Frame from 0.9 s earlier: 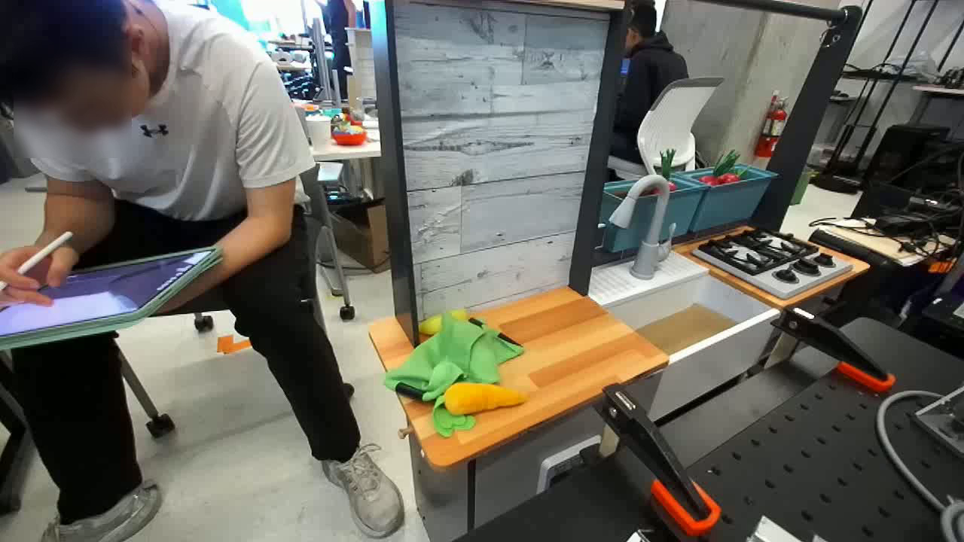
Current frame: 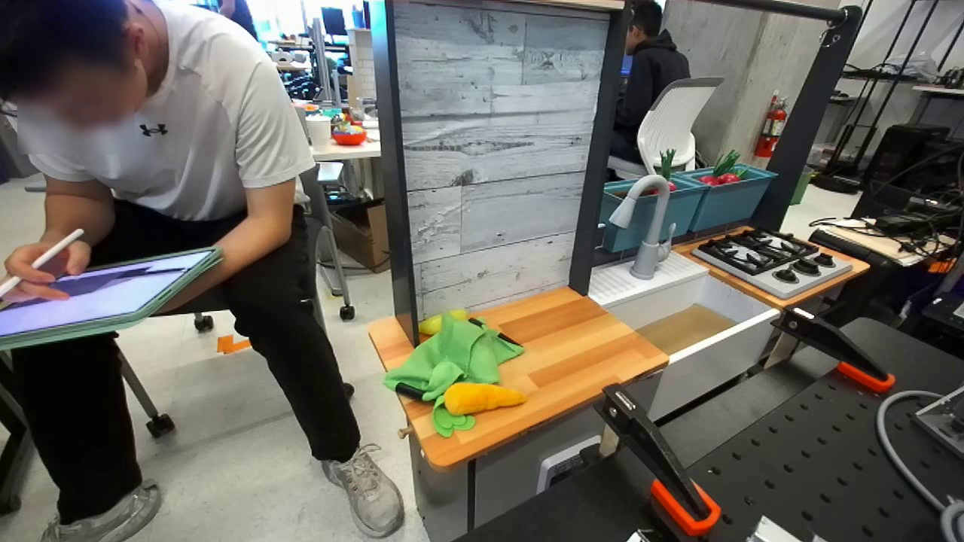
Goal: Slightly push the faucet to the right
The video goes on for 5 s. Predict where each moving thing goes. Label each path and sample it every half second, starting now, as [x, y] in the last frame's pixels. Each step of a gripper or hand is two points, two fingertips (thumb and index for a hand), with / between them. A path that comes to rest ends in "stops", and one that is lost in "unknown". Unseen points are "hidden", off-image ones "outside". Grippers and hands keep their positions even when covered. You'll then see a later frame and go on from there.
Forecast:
human hand: [71, 271]/[68, 295] [72, 271]/[74, 294] [74, 271]/[80, 292] [76, 271]/[86, 289] [101, 279]/[74, 292] [91, 280]/[69, 294] [81, 282]/[63, 295] [98, 278]/[57, 298] [75, 267]/[63, 273] [66, 274]/[63, 283] [63, 274]/[59, 283]
gripper: outside outside outside [845, 80]/[749, 63] [852, 141]/[760, 126] [816, 140]/[736, 130] [787, 144]/[717, 136] [784, 159]/[714, 150] [739, 208]/[678, 197] [710, 207]/[657, 196] [697, 203]/[648, 191]

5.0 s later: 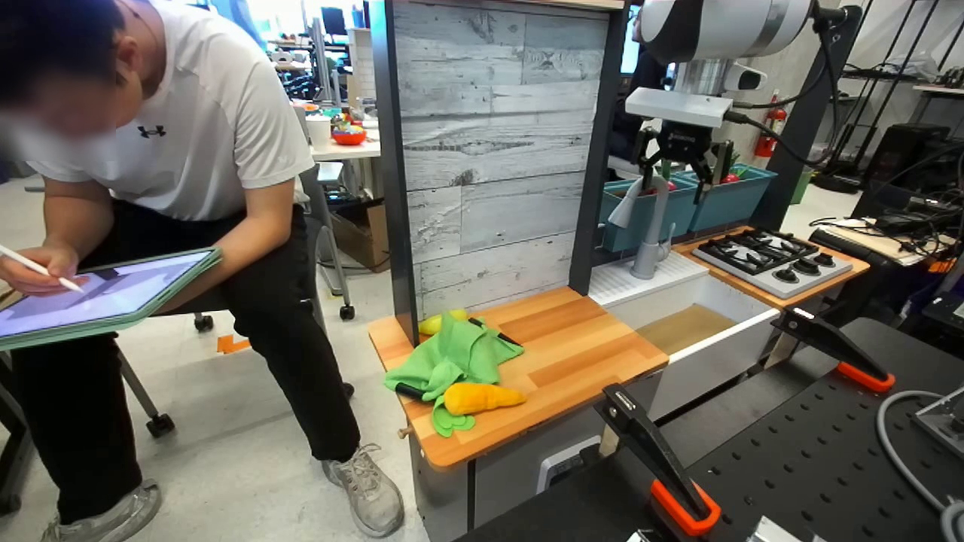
gray toy faucet: [645, 223] [645, 223] [645, 223] [645, 223] [645, 223] [646, 224] [646, 224] [646, 224] [649, 226] [660, 229] [664, 228]
white stylus: [36, 267] [35, 270] [35, 272] [39, 268] [39, 268] [36, 270] [34, 272] [46, 264] [15, 278] [40, 261] [33, 262]
human hand: [63, 274]/[59, 283] [57, 276]/[56, 286] [53, 277]/[53, 289] [63, 274]/[63, 286] [63, 274]/[63, 286] [58, 276]/[59, 287] [53, 278]/[54, 289] [69, 272]/[72, 284] [29, 279]/[17, 294] [70, 272]/[58, 298] [58, 279]/[50, 303]
gripper: [697, 203]/[648, 191] [676, 210]/[648, 203] [679, 211]/[645, 203] [681, 216]/[631, 207] [678, 206]/[628, 196] [681, 198]/[633, 187] [658, 197]/[635, 190] [651, 195]/[637, 191] [654, 197]/[640, 193] [685, 218]/[669, 215] [693, 218]/[677, 216]

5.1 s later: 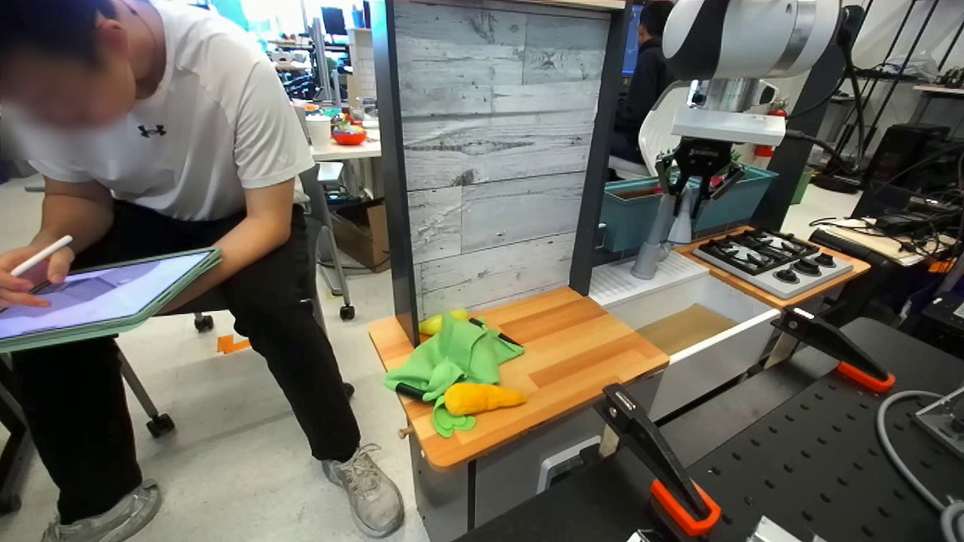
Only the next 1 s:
gripper: [693, 218]/[677, 216] [704, 220]/[677, 216] [731, 222]/[677, 218]

